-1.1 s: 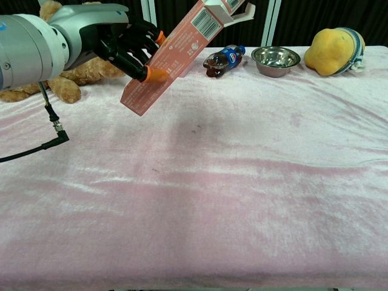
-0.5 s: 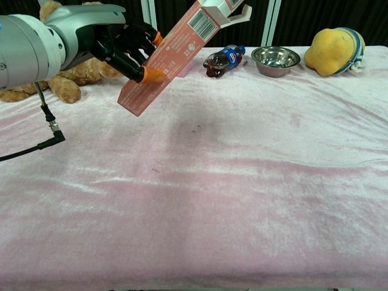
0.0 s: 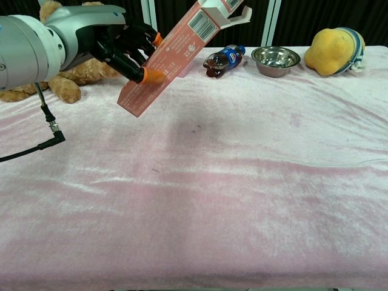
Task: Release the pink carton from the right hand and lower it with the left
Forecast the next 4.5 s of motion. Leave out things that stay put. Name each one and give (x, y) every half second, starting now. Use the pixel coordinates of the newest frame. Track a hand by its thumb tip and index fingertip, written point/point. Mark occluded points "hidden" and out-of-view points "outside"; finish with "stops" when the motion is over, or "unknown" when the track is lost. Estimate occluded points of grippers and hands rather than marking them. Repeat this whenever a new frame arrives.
pink toothpaste carton: (176, 52) (178, 51) (183, 47) (186, 41) (169, 31) (135, 20) (126, 23) (128, 24) (133, 61) (98, 118)
left five-fingered robot hand: (164, 77)/(163, 45) (165, 76)/(164, 44) (172, 70)/(169, 37) (180, 60)/(174, 25) (173, 35)/(164, 6) (148, 0)/(137, 0) (141, 1)/(130, 0) (143, 1)/(132, 0) (121, 81)/(124, 44) (83, 134)/(95, 102)

